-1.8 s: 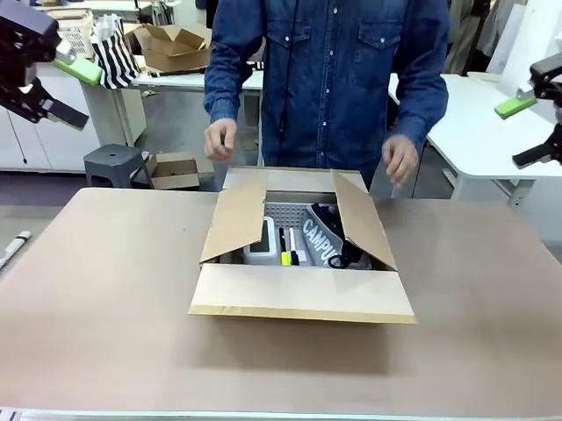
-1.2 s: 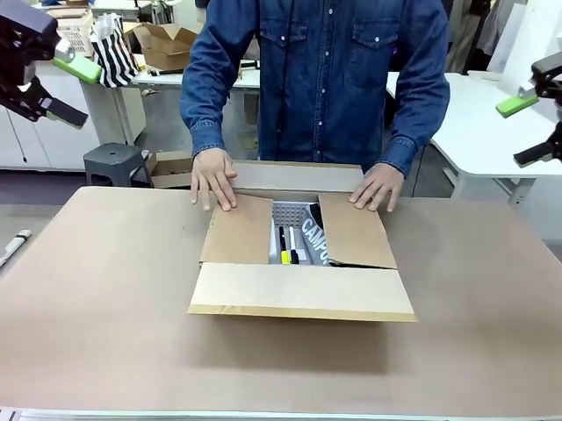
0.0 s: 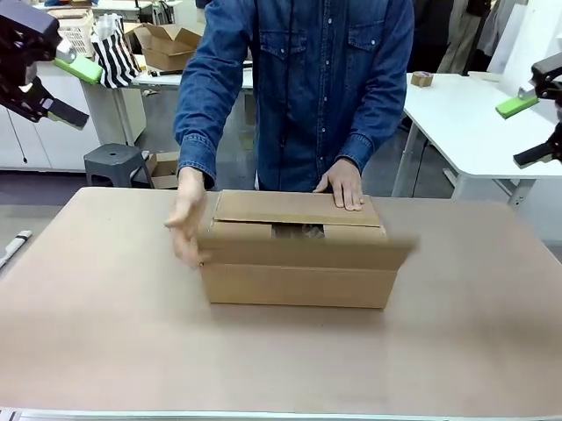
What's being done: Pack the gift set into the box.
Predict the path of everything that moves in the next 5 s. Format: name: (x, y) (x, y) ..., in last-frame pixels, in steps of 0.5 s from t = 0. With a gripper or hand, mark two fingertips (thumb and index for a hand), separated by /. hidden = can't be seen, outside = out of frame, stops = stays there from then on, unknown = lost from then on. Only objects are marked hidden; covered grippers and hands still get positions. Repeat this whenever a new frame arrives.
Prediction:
brown cardboard box: (300, 248) (297, 251) (293, 254) (293, 256) stops
hand on the left: (167, 225)/(202, 260) (195, 217)/(219, 235) (226, 216)/(209, 242) (246, 210)/(212, 237) (258, 201)/(223, 223) (266, 196)/(230, 215) stops
hand on the right: (314, 192)/(340, 206) (318, 200)/(334, 214) (324, 209)/(329, 225) (328, 213)/(334, 229) (331, 212)/(345, 227) (334, 213)/(353, 226) (333, 197)/(346, 209) stops
robot's left gripper: (100, 79)/(88, 120) (100, 79)/(88, 120) (100, 79)/(88, 120) (100, 79)/(88, 120) (100, 79)/(88, 120) (100, 79)/(88, 120) (100, 79)/(88, 120) (100, 79)/(88, 120) (100, 79)/(88, 120) (178, 110)/(166, 125) (252, 175)/(252, 155)
robot's right gripper: (515, 162)/(498, 114) (515, 162)/(498, 114) (515, 162)/(498, 114) (515, 162)/(499, 114) (515, 162)/(499, 114) (515, 162)/(499, 114) (515, 162)/(499, 114) (515, 162)/(499, 114) (515, 162)/(499, 114) (440, 152)/(418, 124) (342, 140)/(328, 144)

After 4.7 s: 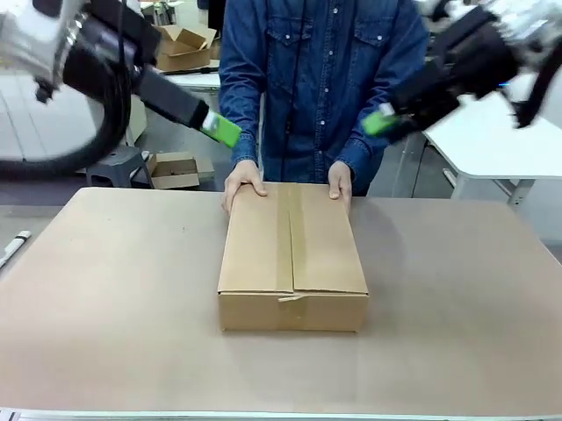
hand on the left: (265, 194)/(229, 212) (265, 194)/(229, 212) (265, 194)/(229, 212) (265, 194)/(229, 212) (265, 194)/(229, 212) (264, 194)/(229, 213) (264, 194)/(228, 213) (264, 194)/(229, 213) (282, 174)/(270, 182) (333, 183)/(328, 191) (347, 171)/(357, 176)
hand on the right: (334, 197)/(348, 210) (334, 197)/(348, 210) (334, 197)/(348, 210) (334, 196)/(348, 209) (334, 196)/(348, 209) (334, 196)/(348, 209) (334, 196)/(348, 209) (335, 196)/(349, 208) (354, 172)/(340, 184) (406, 120)/(413, 125) (419, 78)/(427, 77)
robot's left gripper: (240, 138)/(229, 132) (222, 193)/(227, 177) (225, 192)/(230, 175) (239, 231)/(248, 203) (256, 269)/(257, 240) (261, 277)/(260, 245) stops
robot's right gripper: (385, 141)/(364, 129) (342, 151)/(343, 158) (339, 146)/(331, 152) (326, 185)/(318, 197) (306, 238)/(311, 259) (318, 233)/(322, 259) stops

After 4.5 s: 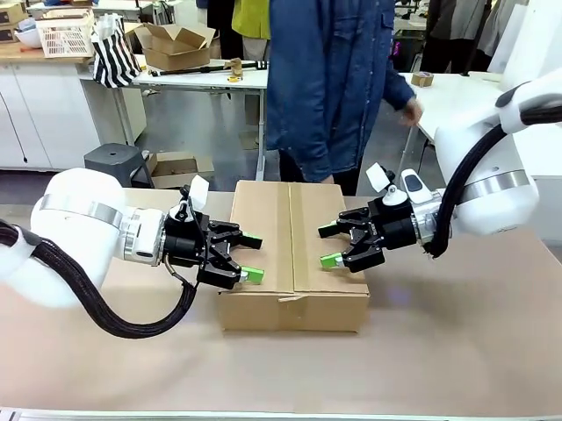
roll of brown packing tape: (421, 79) (421, 79) (436, 93) (368, 106) (334, 122) (320, 125) (305, 127) (301, 154) (300, 164) stops
hand on the left: (333, 183)/(328, 191) (347, 171)/(357, 176) (415, 112)/(409, 122) (365, 102)/(362, 108) (332, 99)/(330, 104) (310, 131)/(307, 138) (296, 209)/(290, 220) (302, 285)/(292, 294) (324, 309)/(301, 316) (337, 304)/(304, 317) (310, 191)/(301, 210)
hand on the right: (406, 120)/(413, 125) (419, 78)/(427, 77) (431, 84)/(444, 86) (365, 91)/(377, 99) (333, 100)/(343, 113) (320, 103)/(318, 119) (301, 110)/(293, 122) (298, 141)/(305, 154) (296, 154)/(310, 167) (294, 153)/(309, 166) (297, 149)/(309, 168)

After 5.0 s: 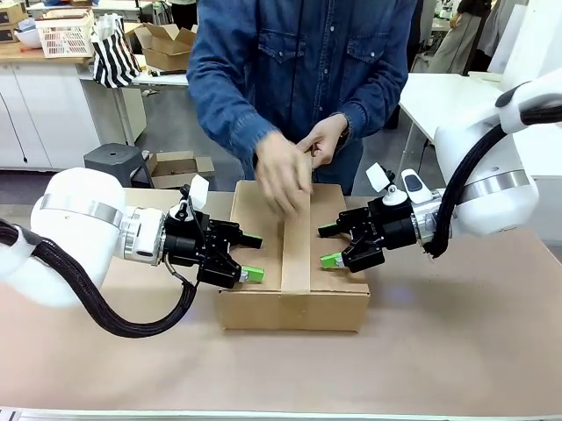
brown cardboard box: (293, 259) (294, 249) stops
roll of brown packing tape: (299, 165) (297, 159) (297, 157) (293, 153) (292, 153) (291, 155) (289, 161) (289, 168) (290, 167) (289, 165) (288, 162)
hand on the left: (310, 191)/(301, 210) (299, 185)/(287, 192) (296, 186)/(284, 190) (294, 190)/(283, 192) (292, 192)/(282, 195) (290, 190)/(279, 196) (289, 192)/(267, 196) (300, 167)/(292, 171) (304, 169)/(297, 174) stops
hand on the right: (297, 149)/(309, 168) (289, 146)/(307, 163) (287, 139)/(307, 157) (283, 137)/(302, 149) (286, 153)/(299, 158) (286, 153)/(297, 158) (286, 160)/(296, 163) (298, 164)/(303, 173) (300, 167)/(304, 175) stops

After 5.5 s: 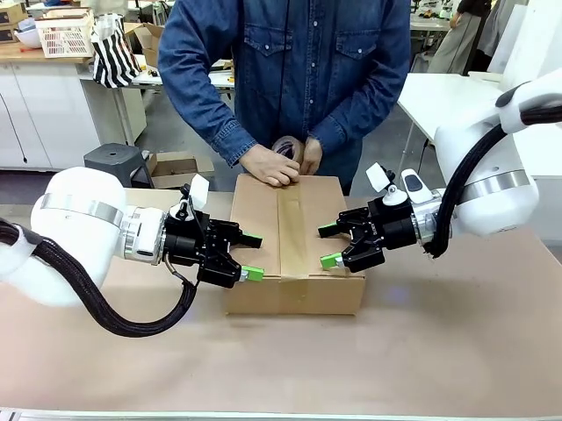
roll of brown packing tape: (289, 153) (309, 156) (341, 168) (347, 178) hidden hidden hidden hidden hidden hidden hidden
hand on the left: (299, 166)/(297, 179) (311, 172)/(299, 176) (306, 168)/(297, 179) (306, 168)/(294, 175) (271, 177)/(260, 184) outside outside outside outside outside outside
hand on the right: (302, 173)/(309, 175) (324, 172)/(331, 175) (362, 175)/(360, 182) (365, 184)/(359, 188) (351, 191)/(353, 195) (346, 191)/(351, 196) (352, 192)/(355, 197) (369, 193)/(373, 198) (368, 193)/(373, 198) (363, 192)/(370, 198) (362, 194)/(369, 199)
robot's left gripper: (264, 275)/(263, 243) (264, 275)/(263, 243) (264, 275)/(263, 243) (264, 275)/(263, 243) (264, 275)/(263, 243) (264, 275)/(263, 243) (264, 275)/(263, 243) (264, 275)/(263, 243) (264, 275)/(263, 243) (276, 265)/(276, 236) (228, 233)/(228, 224)
robot's right gripper: (319, 236)/(321, 262) (319, 236)/(321, 262) (319, 236)/(321, 262) (319, 236)/(321, 262) (319, 236)/(321, 262) (319, 236)/(321, 262) (319, 236)/(321, 262) (319, 236)/(321, 262) (319, 236)/(321, 262) (323, 229)/(322, 249) (387, 223)/(386, 217)

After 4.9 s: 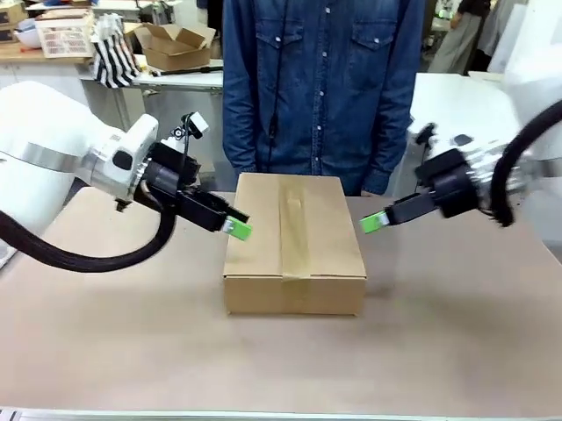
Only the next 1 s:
robot's left gripper: (248, 235)/(247, 221) (123, 233)/(136, 241) (126, 236)/(139, 244)
robot's right gripper: (367, 225)/(363, 225) (485, 228)/(510, 205) (481, 231)/(507, 209)

